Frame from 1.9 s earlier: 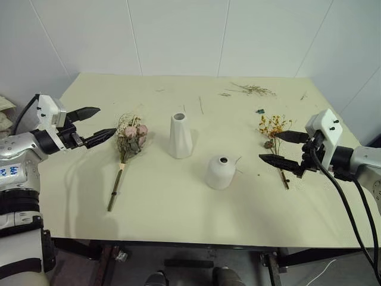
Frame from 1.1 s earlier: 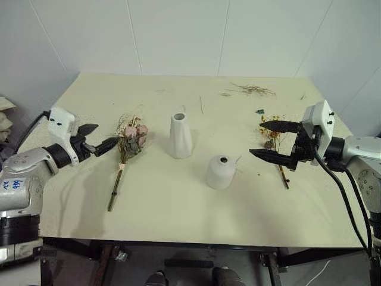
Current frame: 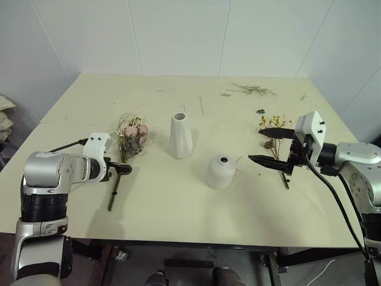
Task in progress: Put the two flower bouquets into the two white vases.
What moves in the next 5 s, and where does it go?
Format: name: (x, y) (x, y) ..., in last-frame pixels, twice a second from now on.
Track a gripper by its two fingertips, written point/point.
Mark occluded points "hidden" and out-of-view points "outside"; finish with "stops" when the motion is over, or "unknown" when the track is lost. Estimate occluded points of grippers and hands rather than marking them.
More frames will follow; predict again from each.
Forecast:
pink rose bouquet: (128, 147) (128, 140) (128, 90) (126, 6) (140, 11) (157, 20) (164, 25) (171, 32) (176, 37) (178, 36) (180, 39)
left gripper: (126, 168)/(132, 170) (126, 160)/(130, 159) (126, 113)/(129, 113) (134, 27)/(138, 29) (151, 33)/(154, 34) (169, 43)/(173, 45) (173, 59)/(177, 61) (177, 74)/(181, 76) (181, 77)/(184, 79) (182, 76)/(185, 77) (183, 79)/(186, 80)
right gripper: (258, 132)/(248, 157) (261, 131)/(250, 156) (266, 129)/(253, 153) (269, 126)/(255, 151) (278, 122)/(264, 148) (285, 120)/(271, 148) (284, 124)/(270, 151) stops

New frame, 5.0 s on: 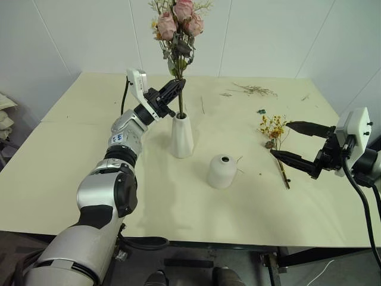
pink rose bouquet: (180, 39) (186, 55) (189, 68) (190, 76) (186, 76) (184, 76) stops
yellow flower bouquet: (275, 143) (275, 143) (275, 143) (275, 143) (273, 142) (271, 141) (270, 140) (267, 120) (260, 67) (235, 71) (224, 68)
left gripper: (183, 79)/(186, 80) (186, 95)/(189, 97) (167, 106)/(171, 119) (145, 109)/(149, 133) (132, 129)/(130, 160) (119, 138)/(114, 173) (112, 138)/(108, 173) (114, 134)/(110, 169) (120, 132)/(114, 166) (125, 133)/(117, 166) (117, 134)/(112, 166)
right gripper: (285, 124)/(270, 151) (285, 124)/(269, 151) (285, 127)/(268, 152) (283, 136)/(268, 156) (277, 150)/(270, 156) (269, 157)/(265, 158) (268, 157)/(265, 159) (270, 142)/(267, 144) (248, 110)/(245, 112) (226, 117)/(223, 119) (217, 116)/(214, 118)

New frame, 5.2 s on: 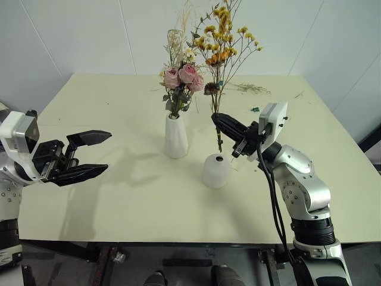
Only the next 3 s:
yellow flower bouquet: (222, 64) (222, 73) (220, 85) (224, 97) (226, 101) (228, 111) (229, 121)
left gripper: (112, 135)/(108, 166) (108, 135)/(105, 164) (110, 133)/(108, 161) (112, 127)/(110, 155) (112, 121)/(109, 150) (112, 116)/(109, 146) (113, 114)/(111, 144)
right gripper: (214, 113)/(211, 116) (213, 121)/(210, 124) (211, 127)/(208, 130) (214, 135)/(211, 138) (216, 137)/(213, 140) (223, 142)/(215, 151) (230, 144)/(214, 162)

